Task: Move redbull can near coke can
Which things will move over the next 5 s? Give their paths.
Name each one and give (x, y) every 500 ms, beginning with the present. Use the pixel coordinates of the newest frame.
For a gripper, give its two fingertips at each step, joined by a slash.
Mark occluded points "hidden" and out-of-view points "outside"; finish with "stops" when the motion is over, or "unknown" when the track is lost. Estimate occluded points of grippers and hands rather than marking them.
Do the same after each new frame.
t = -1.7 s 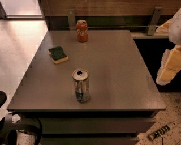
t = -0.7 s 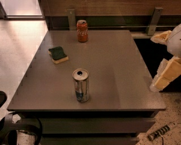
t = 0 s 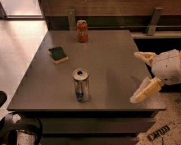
silver and blue Red Bull can: (81, 85) (81, 85) (81, 85) (81, 85) (81, 85) (81, 84) (80, 80) (79, 81) (79, 80) (83, 72) (92, 50)
robot gripper: (135, 54)/(132, 101) (115, 56)/(113, 102) (103, 56)/(100, 102) (96, 56)/(90, 101) (91, 59)/(84, 100) (87, 65)/(82, 95) (83, 73)/(80, 86) (82, 73)/(79, 86) (82, 72)/(79, 85) (86, 64)/(82, 76) (95, 44)/(91, 54)

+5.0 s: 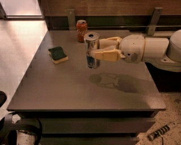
silver and blue Red Bull can: (92, 50) (101, 31) (103, 23) (103, 19) (102, 22) (104, 26) (103, 30) (100, 32) (98, 33) (98, 33) (97, 33)
robot gripper: (95, 44)/(91, 54) (103, 26)/(99, 33) (106, 18)/(102, 24) (106, 15)/(102, 20) (105, 18)/(100, 22) (106, 23)/(102, 27) (104, 27)/(101, 30) (102, 29)/(98, 32) (100, 29)/(97, 33) (100, 30)/(96, 34) (99, 30)/(95, 34)

